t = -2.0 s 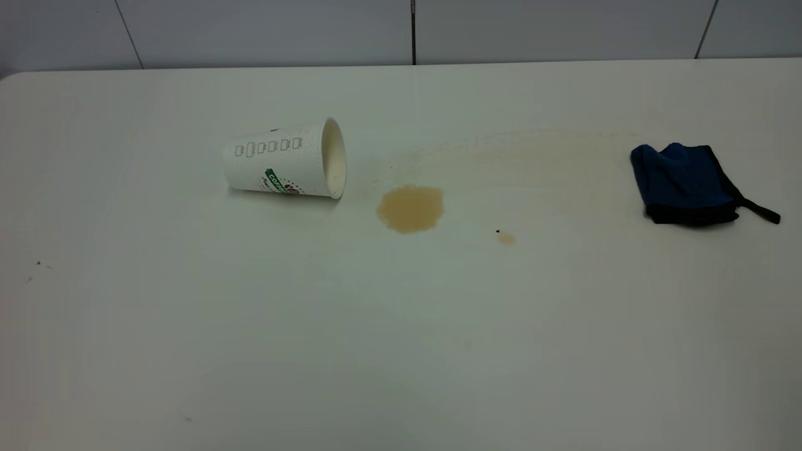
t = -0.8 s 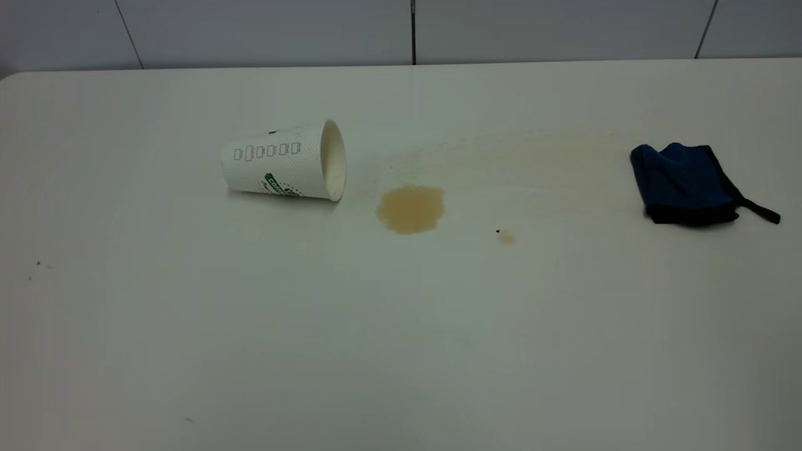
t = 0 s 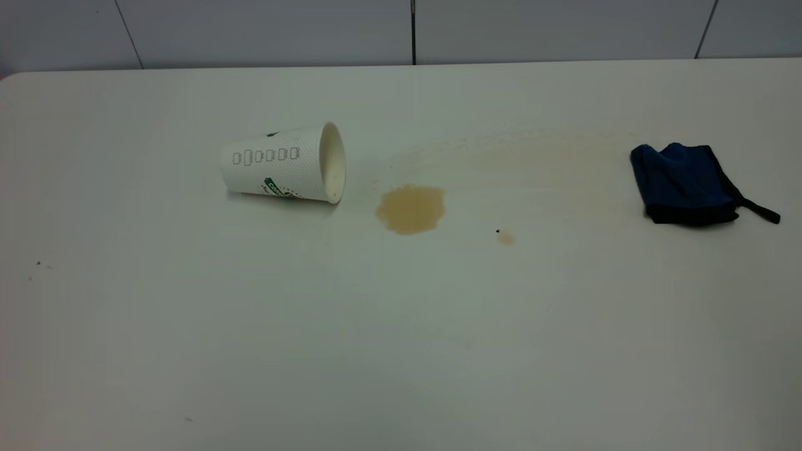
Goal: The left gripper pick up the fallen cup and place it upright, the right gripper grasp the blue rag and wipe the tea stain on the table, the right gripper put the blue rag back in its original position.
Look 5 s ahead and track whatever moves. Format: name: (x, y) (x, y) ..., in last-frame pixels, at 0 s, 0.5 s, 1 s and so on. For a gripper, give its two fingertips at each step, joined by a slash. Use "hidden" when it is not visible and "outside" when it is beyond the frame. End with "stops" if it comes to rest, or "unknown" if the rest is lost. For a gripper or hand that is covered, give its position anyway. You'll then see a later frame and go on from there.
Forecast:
white paper cup: (286, 164) (286, 163) (286, 163) (286, 163) (285, 163) (282, 163) (279, 163) (279, 145) (284, 106) (288, 70) (291, 117)
robot's left gripper: outside outside outside outside outside/(349, 33) (290, 77)/(340, 111) (286, 127)/(331, 161) (267, 127)/(295, 154) (256, 104)/(257, 106) (265, 39)/(265, 39) (268, 74)/(269, 74)

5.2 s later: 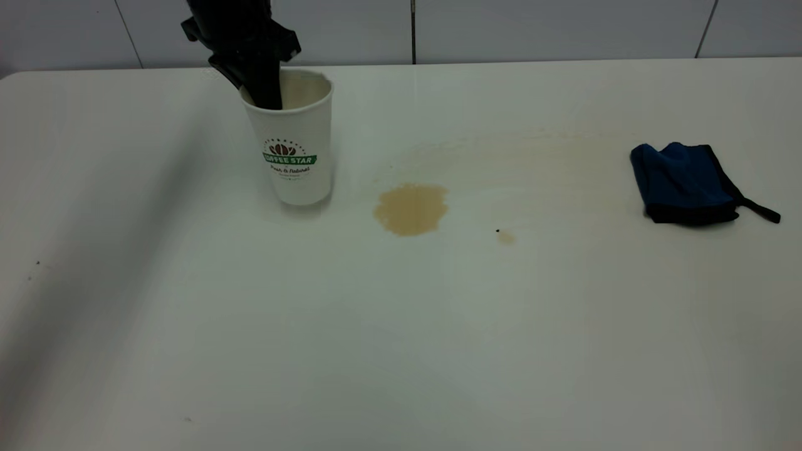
white paper cup: (292, 135) (289, 156) stops
robot's left gripper: (271, 109)/(272, 109) (270, 129)/(282, 133) (248, 23)/(294, 35) outside outside outside outside outside outside outside outside

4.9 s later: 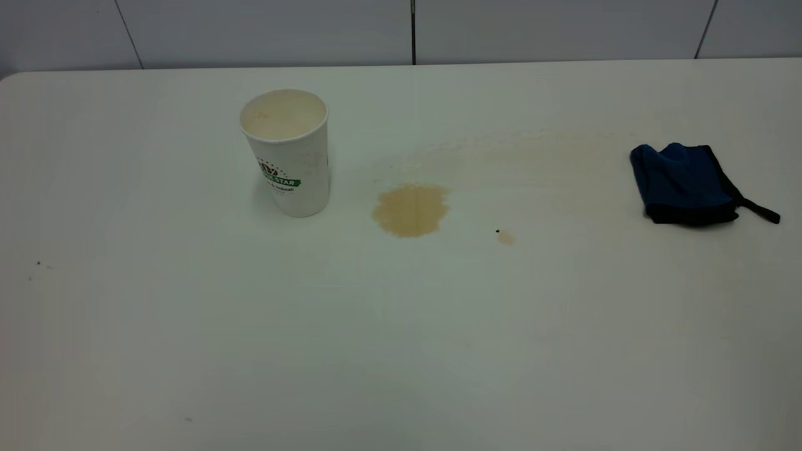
blue rag: (689, 185) (689, 185) (689, 185) (689, 185) (689, 185) (689, 185) (689, 185) (685, 187) (647, 194) (501, 220) (426, 230)
robot's right gripper: outside outside outside (787, 12)/outside (659, 150)/(721, 133) (660, 163)/(717, 150) (656, 183)/(709, 171) (666, 184)/(684, 181) (635, 185)/(641, 185) (486, 203)/(492, 201) (393, 224)/(399, 222)

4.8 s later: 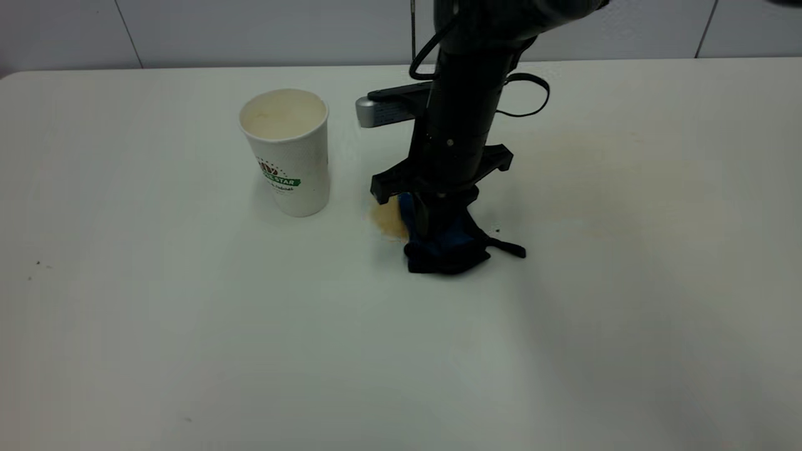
blue rag: (446, 236) (400, 221) (460, 184) (504, 172) (424, 203) (386, 211) (458, 180) (590, 162) (672, 174) stops
robot's right gripper: (426, 226)/(432, 224) (379, 212)/(385, 211) (425, 174)/(430, 173) (503, 167)/(508, 166) (404, 193)/(410, 192) (355, 205)/(361, 204) (439, 165)/(445, 164) (589, 161)/(595, 161) (663, 172)/(677, 173) (687, 97)/(752, 97) outside

